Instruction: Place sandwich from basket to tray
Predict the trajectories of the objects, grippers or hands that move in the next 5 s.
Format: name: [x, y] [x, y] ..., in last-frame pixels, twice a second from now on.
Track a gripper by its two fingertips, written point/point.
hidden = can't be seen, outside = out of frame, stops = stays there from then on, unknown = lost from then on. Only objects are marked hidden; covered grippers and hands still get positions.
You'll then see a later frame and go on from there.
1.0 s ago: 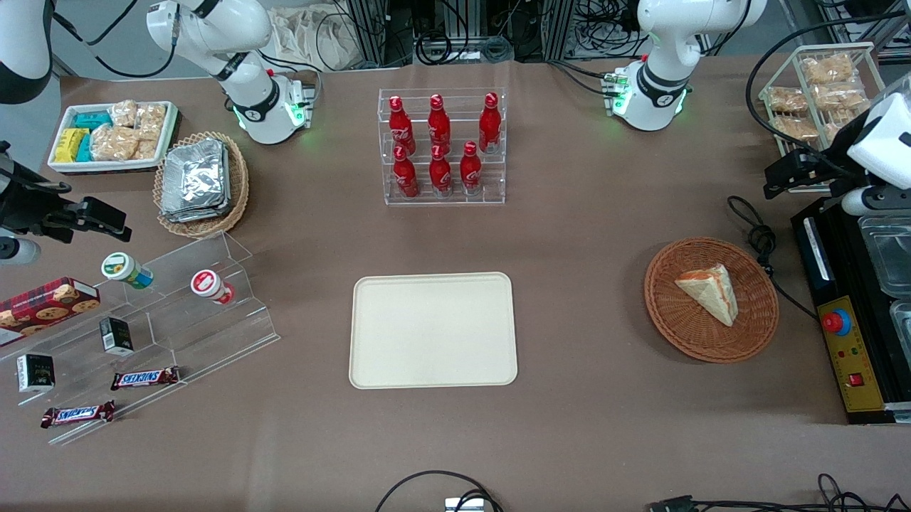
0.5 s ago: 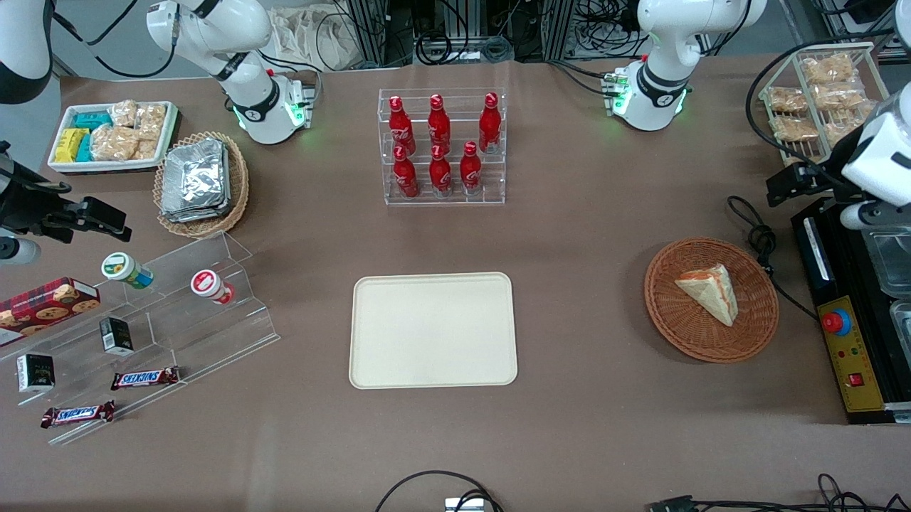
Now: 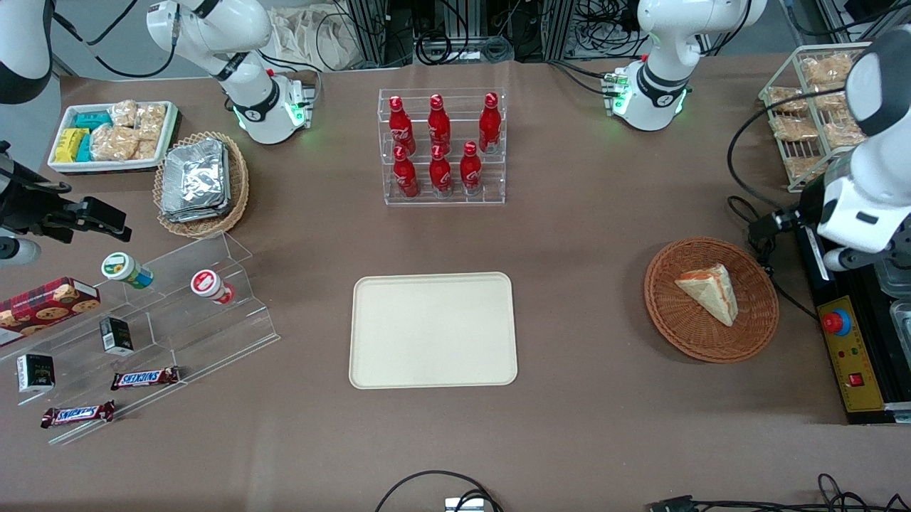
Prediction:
wrapped triangular sandwich: [710, 292] [710, 292] [710, 292] [710, 292] [710, 292] [711, 291] [714, 290] [685, 286] [639, 294] [578, 311] [523, 323]
gripper: [756, 235]/[805, 218] [734, 272]/[767, 245] [709, 283]/[735, 255] [704, 293]/[727, 265] [702, 298]/[723, 272] [706, 292]/[714, 282] [717, 280]/[723, 275] [693, 270]/[702, 268] [639, 275]/[648, 274] [572, 290]/[581, 289] [519, 306]/[528, 304]

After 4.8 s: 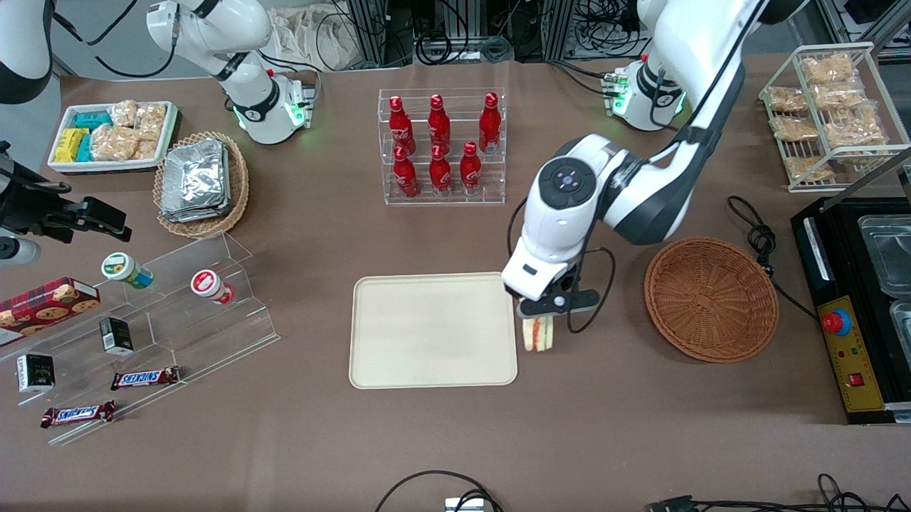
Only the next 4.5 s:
wrapped triangular sandwich: [537, 321] [502, 326] [486, 322] stops
gripper: [533, 300]/[541, 299] [498, 309]/[506, 309] [482, 307]/[490, 307] [483, 306]/[491, 306] [471, 306]/[502, 305] [474, 312]/[514, 305] [530, 311]/[574, 294] [620, 309]/[670, 291] [709, 269]/[767, 259] [757, 240]/[817, 236]

